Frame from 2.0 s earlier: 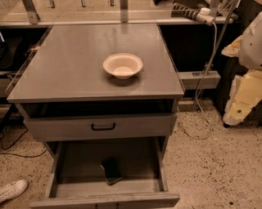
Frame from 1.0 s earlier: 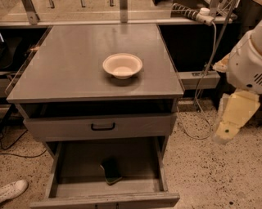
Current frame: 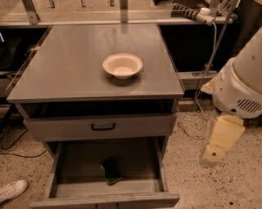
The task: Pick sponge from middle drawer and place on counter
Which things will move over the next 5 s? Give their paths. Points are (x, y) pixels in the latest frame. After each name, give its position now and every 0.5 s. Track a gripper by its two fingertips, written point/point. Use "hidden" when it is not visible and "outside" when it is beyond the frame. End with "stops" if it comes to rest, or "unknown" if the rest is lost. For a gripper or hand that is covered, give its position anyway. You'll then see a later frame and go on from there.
robot gripper with yellow fingers: (207, 164)/(202, 89) (189, 178)/(189, 110) (171, 192)/(177, 132) (152, 204)/(163, 150) (133, 207)/(149, 164) (122, 207)/(140, 167) (115, 207)/(135, 167) (109, 203)/(128, 166) (106, 197)/(125, 162) (104, 201)/(124, 167) (99, 205)/(119, 172)

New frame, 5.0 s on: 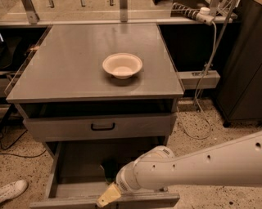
green and yellow sponge: (111, 171) (111, 171) (111, 171) (111, 171) (111, 171) (111, 171) (111, 171) (110, 172) (107, 173) (104, 175) (102, 176)
robot gripper with yellow fingers: (99, 205)/(119, 172) (96, 200)/(116, 169) (93, 197)/(113, 168) (90, 192)/(111, 166) (88, 186)/(108, 165) (89, 187)/(110, 166) (90, 187)/(111, 167) (91, 183)/(108, 169) (97, 179)/(105, 172) (97, 179)/(103, 174) (97, 178)/(102, 174)

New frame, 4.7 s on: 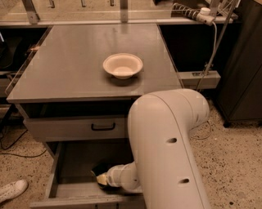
green and yellow sponge: (103, 176) (102, 177) (100, 178) (102, 174) (106, 171) (110, 170) (109, 168) (106, 166) (106, 164) (104, 162) (103, 159)
robot gripper with yellow fingers: (97, 178)/(102, 174) (97, 177)/(102, 174) (97, 176)/(102, 173) (101, 170)/(105, 168) (106, 168)/(110, 166) (109, 167)/(112, 165) (108, 165)/(112, 162) (105, 163)/(109, 160) (104, 161)/(108, 159) (102, 159)/(107, 156) (100, 156)/(105, 153)

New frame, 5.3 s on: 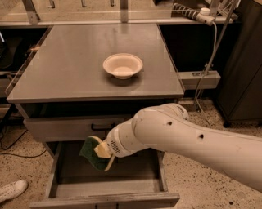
green and yellow sponge: (97, 153) (97, 152) (92, 136) (85, 118) (82, 105) (79, 99) (72, 85) (62, 78) (58, 76) (55, 76) (54, 76)
robot gripper with yellow fingers: (95, 151)/(99, 147) (94, 149)/(99, 145) (88, 133)/(93, 129) (82, 115)/(86, 111) (78, 102)/(83, 97) (75, 95)/(80, 90) (69, 81)/(73, 76) (60, 74)/(64, 70) (56, 72)/(60, 68) (53, 71)/(57, 68) (52, 71)/(56, 68)

